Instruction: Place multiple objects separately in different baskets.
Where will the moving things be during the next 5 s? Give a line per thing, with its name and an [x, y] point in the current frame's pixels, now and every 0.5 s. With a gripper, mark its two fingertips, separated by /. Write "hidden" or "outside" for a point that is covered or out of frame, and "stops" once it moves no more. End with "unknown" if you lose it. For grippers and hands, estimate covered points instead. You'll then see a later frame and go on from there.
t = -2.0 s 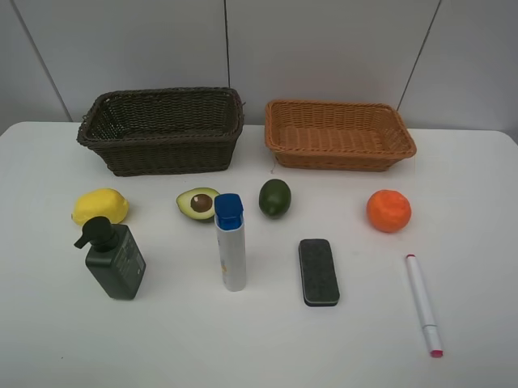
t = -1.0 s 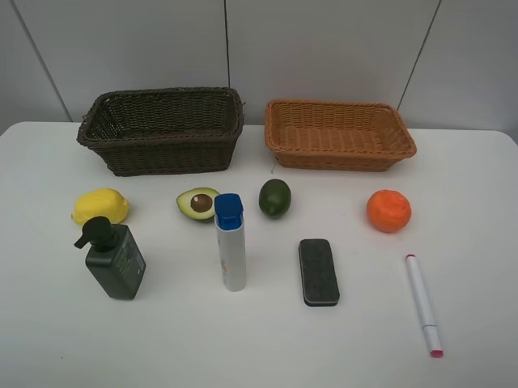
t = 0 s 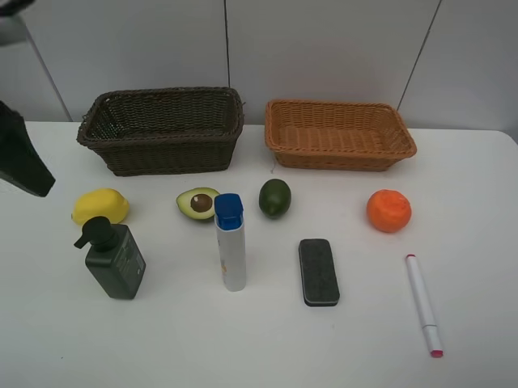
dark green pump bottle: [113, 259] [113, 259] [113, 259] [111, 258] [99, 256] [92, 118] [118, 84] [144, 112] stops
left gripper: [0, 192]/[45, 196] [41, 232]/[110, 242] [76, 243]/[137, 252] [89, 257]/[145, 267] [82, 247]/[133, 258] [76, 106]/[125, 116] [103, 72]/[140, 76] [110, 71]/[152, 68] [92, 59]/[124, 52] [48, 159]/[39, 140] [70, 209]/[57, 185]

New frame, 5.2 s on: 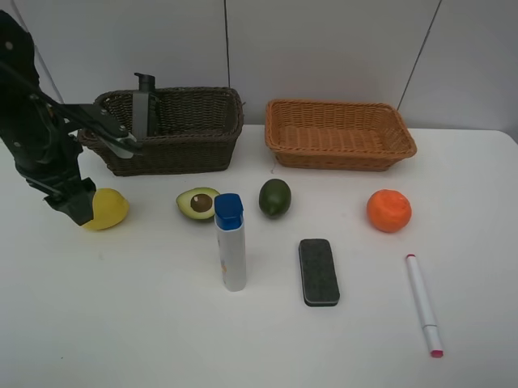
yellow lemon: [100, 209] [101, 209] [112, 207] [122, 148] [215, 80] [310, 80] [312, 125] [306, 139] stops
left gripper: [85, 224]/[74, 198] [103, 228]/[91, 199] [109, 230]/[104, 200] [127, 169]/[122, 139] [223, 103]/[224, 74] [318, 90]/[326, 71] [311, 103]/[302, 87] [282, 88]/[243, 64] [240, 141]/[225, 115] [205, 191]/[210, 163] [211, 207]/[211, 178]

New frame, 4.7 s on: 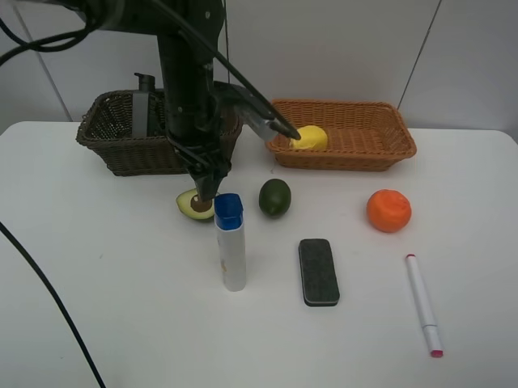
avocado half: [200, 204] [200, 204] [200, 205] [203, 208] [205, 209] [238, 158] [287, 81] [321, 117] [342, 131] [346, 131] [346, 132]
left gripper: [207, 200]/[212, 171] [214, 211]/[210, 181] [217, 223]/[208, 191] [215, 229]/[207, 198] [212, 227]/[207, 202] [237, 167]/[245, 156] [277, 83]/[301, 86] [272, 94]/[309, 99] [258, 76]/[312, 73] [204, 138]/[277, 138] [161, 216]/[244, 218]

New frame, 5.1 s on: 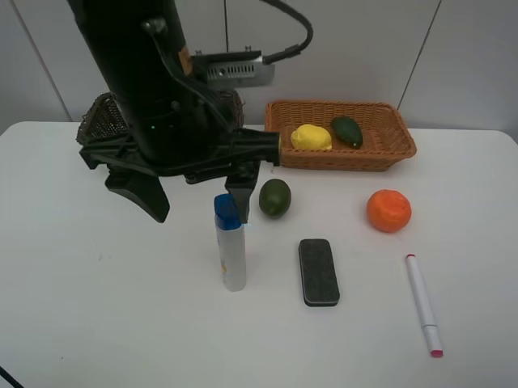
dark green pump bottle: hidden [144, 112] [144, 112] [144, 112] [144, 112] [144, 112] [145, 111] [146, 108] [149, 110] [158, 123] [160, 126]
white bottle with blue cap: [231, 242] [231, 242] [231, 245] [236, 180] [180, 46] [179, 102] [152, 126] [135, 131] [137, 132] [150, 140] [154, 143]
left gripper: [162, 221]/[244, 223] [196, 254]/[264, 257] [210, 258]/[249, 259] [216, 185]/[250, 188] [163, 51]/[193, 48] [162, 97]/[187, 97] [146, 90]/[189, 90] [83, 80]/[140, 87] outside outside outside

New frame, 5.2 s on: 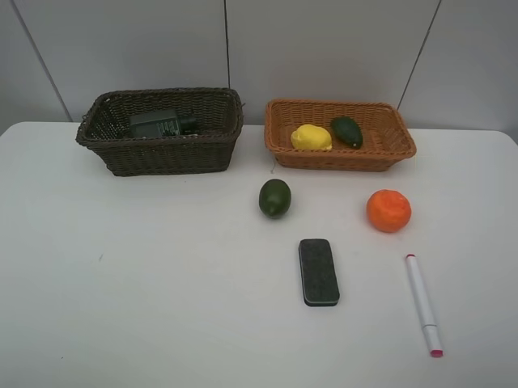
orange fruit: [388, 211] [388, 211] [388, 211] [388, 211] [388, 211] [388, 211] [388, 211] [388, 211] [390, 210] [387, 154] [380, 127]
right gripper: outside outside outside outside [484, 192]/[509, 197] [394, 190]/[455, 194] [372, 204]/[427, 205] [362, 214]/[413, 217] [365, 221]/[409, 223] [363, 163]/[406, 166] [357, 126]/[400, 129]

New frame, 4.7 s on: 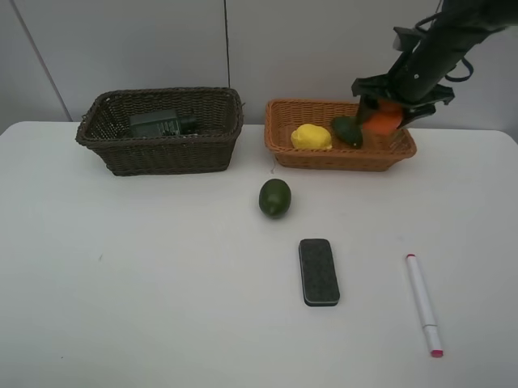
avocado half: [346, 132] [341, 133] [340, 134] [339, 134] [338, 134] [338, 134] [338, 134] [338, 134] [338, 134] [336, 132] [335, 130]
orange fruit: [382, 116] [379, 134] [377, 137] [376, 141] stops
dark green lime: [274, 198] [274, 198] [274, 198] [274, 198] [274, 198] [274, 198] [275, 193] [276, 174] [327, 135] [369, 119] [377, 124]
right gripper: [359, 123]/[401, 127] [355, 129]/[398, 131] [317, 155]/[364, 152] [279, 180]/[331, 173] [241, 206]/[298, 194] [243, 216]/[296, 202] [247, 218]/[294, 204] [259, 198]/[294, 185] [313, 149]/[344, 147] [349, 126]/[388, 128] [363, 116]/[417, 120]

